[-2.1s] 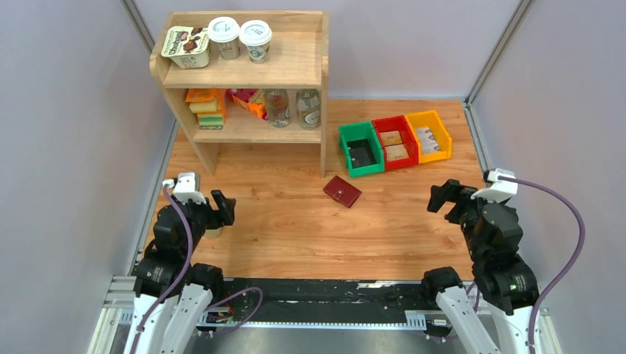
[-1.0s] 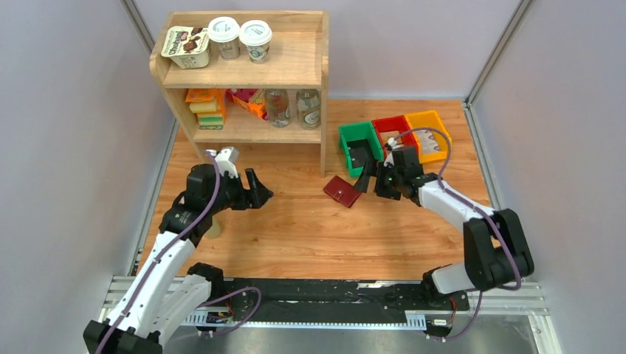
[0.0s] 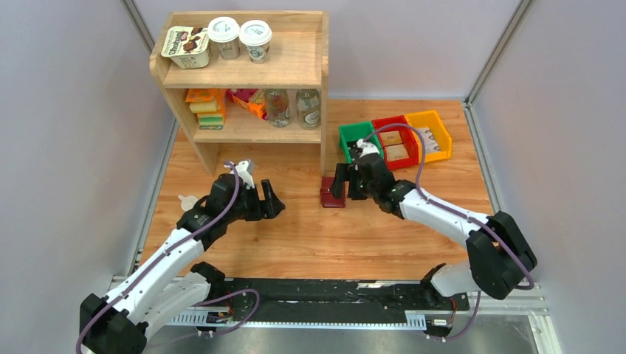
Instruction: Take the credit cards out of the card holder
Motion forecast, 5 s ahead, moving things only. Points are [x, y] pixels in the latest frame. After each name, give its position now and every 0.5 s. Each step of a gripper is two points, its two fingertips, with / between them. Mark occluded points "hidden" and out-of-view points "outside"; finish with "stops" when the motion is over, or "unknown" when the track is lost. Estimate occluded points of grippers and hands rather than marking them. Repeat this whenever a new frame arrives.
dark red card holder: [333, 193] [333, 193] [325, 195] [333, 223] [334, 224] [334, 223] [334, 221] [329, 218] stops
robot's left gripper: [264, 208]/[284, 206] [260, 209]/[280, 207] [260, 212]/[281, 211] [267, 216]/[286, 214] [256, 212]/[276, 209] [246, 223]/[267, 220] [240, 218]/[260, 215] [243, 214]/[264, 212] [261, 213]/[281, 211] [281, 211]/[298, 209] [310, 214]/[321, 213]
robot's right gripper: [330, 190]/[353, 189] [331, 194]/[350, 197] [330, 198]/[334, 198] [336, 223]/[352, 221] [314, 222]/[334, 212] [323, 229]/[334, 220] [332, 226]/[332, 226] [331, 212]/[332, 212] [347, 220]/[353, 220] [339, 214]/[352, 216] [333, 215]/[343, 218]

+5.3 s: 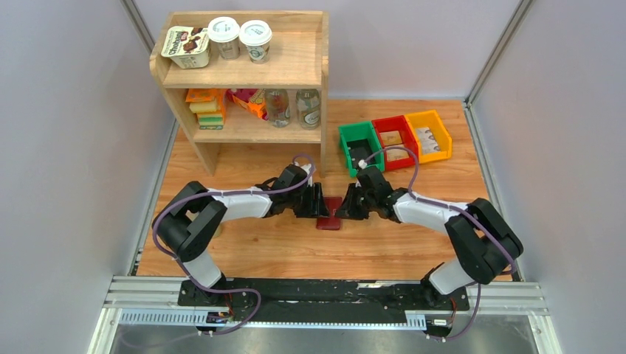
dark red card holder: [330, 213] [333, 208] [325, 217] [315, 228] [317, 230] stops
robot's left gripper: [318, 216]/[329, 215] [290, 200]/[306, 198] [242, 217]/[260, 212] [243, 222]/[262, 218] [287, 231]/[303, 228] [315, 207]/[330, 207] [311, 216]/[326, 218] [310, 225]/[319, 227] [309, 230]/[317, 232] [307, 222]/[318, 225] [317, 222]/[325, 225]
robot's right gripper: [337, 215]/[338, 215] [343, 203]/[343, 203] [312, 226]/[316, 223] [309, 227]/[322, 220] [332, 221]/[355, 217] [337, 224]/[353, 226] [334, 223]/[346, 226] [328, 223]/[340, 226] [329, 225]/[334, 226] stops

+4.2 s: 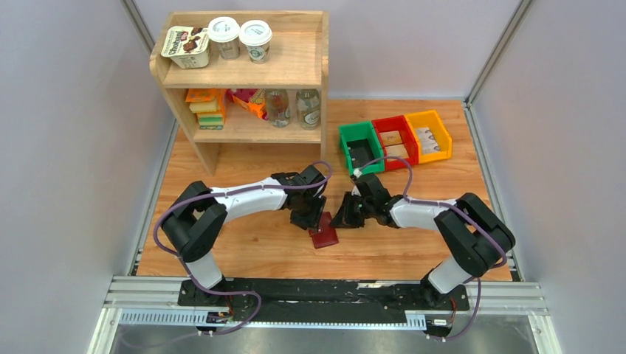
dark red card holder: [323, 230] [322, 230] [321, 230] [321, 230] [321, 230] [322, 229] [326, 228] [330, 228] [331, 228] [332, 227] [338, 226]
robot's left gripper: [307, 229]/[317, 231] [312, 220]/[321, 223] [316, 224]/[325, 227] [316, 224]/[325, 229] [319, 226]/[319, 226] [302, 227]/[302, 227] [299, 233]/[299, 233] stops
robot's right gripper: [331, 225]/[331, 225] [332, 226]/[332, 226] [331, 225]/[331, 225] [331, 225]/[331, 225] [331, 225]/[331, 225] [332, 224]/[332, 224] [328, 208]/[349, 212] [313, 229]/[340, 222] [322, 227]/[348, 219] [344, 215]/[361, 212] [359, 225]/[370, 224]

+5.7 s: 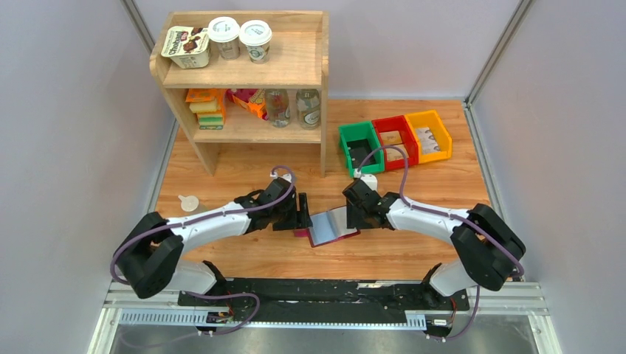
dark red card holder: [333, 226] [331, 226] [331, 223] [328, 220] [321, 221] [315, 224] stops
robot's left gripper: [293, 226]/[311, 225] [292, 237]/[302, 235] [298, 231]/[298, 231] [321, 215]/[321, 215] [299, 221]/[299, 221] [282, 235]/[282, 235] [284, 233]/[284, 233] [285, 233]/[285, 233] [286, 233]/[286, 233] [288, 232]/[288, 232] [280, 228]/[285, 227]
robot's right gripper: [350, 224]/[362, 224] [351, 228]/[362, 227] [351, 228]/[362, 228] [349, 216]/[372, 217] [340, 220]/[358, 220] [320, 216]/[335, 215] [306, 220]/[321, 217] [307, 213]/[327, 209] [309, 216]/[332, 214] [299, 221]/[315, 219] [292, 228]/[308, 227]

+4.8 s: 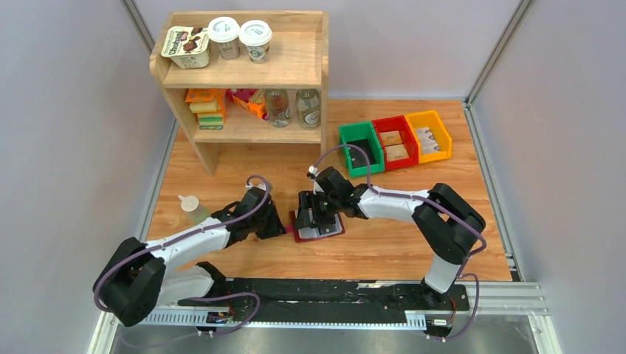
robot's left gripper: [284, 231]/[285, 231] [274, 224]/[282, 222] [280, 210]/[291, 207] [296, 201]/[306, 199] [316, 210]/[325, 208] [305, 224]/[310, 223] [308, 222]/[312, 221] [309, 221]/[314, 219] [311, 216]/[314, 215] stops
robot's right gripper: [295, 227]/[310, 226] [291, 228]/[306, 226] [294, 216]/[309, 212] [318, 205]/[331, 204] [333, 207]/[344, 208] [329, 209]/[336, 210] [327, 216]/[331, 216] stops

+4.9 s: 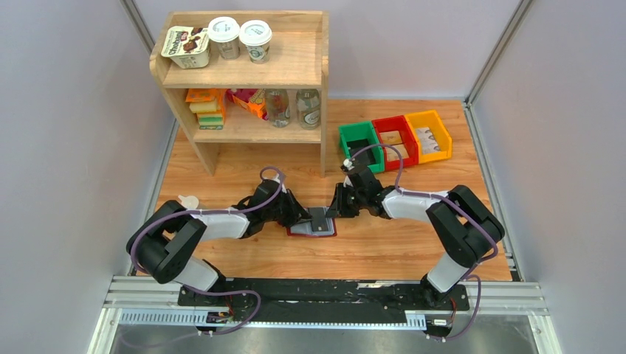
robot's left gripper: [313, 217]/[313, 217] [306, 220]/[306, 220] [301, 225]/[301, 225] [304, 227]/[304, 227] stops

